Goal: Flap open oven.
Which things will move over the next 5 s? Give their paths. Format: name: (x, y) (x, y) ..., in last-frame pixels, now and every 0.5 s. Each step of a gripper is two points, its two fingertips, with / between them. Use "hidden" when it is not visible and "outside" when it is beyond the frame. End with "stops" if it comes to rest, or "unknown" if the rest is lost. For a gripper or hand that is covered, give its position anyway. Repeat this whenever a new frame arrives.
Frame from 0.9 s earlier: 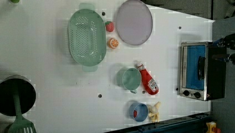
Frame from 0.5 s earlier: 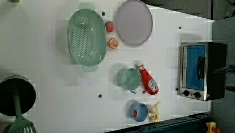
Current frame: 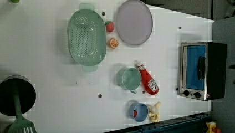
blue oven door with black handle: (195, 68) (195, 68) (195, 68) (195, 68) (195, 68) (195, 68) (195, 68) (193, 68) (191, 68) (181, 67) (176, 67)
robot gripper: (234, 85)/(228, 67) (229, 80)/(226, 70) (223, 74)/(223, 72) (215, 71)/(217, 70) (208, 72)/(209, 71) (200, 70)/(201, 69) (197, 69)/(198, 68) (192, 69)/(193, 68) (187, 68)/(188, 67) (170, 69)/(169, 68) (162, 70)/(159, 68)

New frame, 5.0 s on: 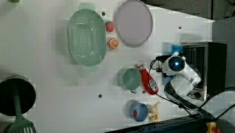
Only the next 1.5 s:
robot gripper: (162, 70)/(158, 69) (167, 63)/(167, 60) (190, 61)/(191, 58) (216, 65)/(218, 62)

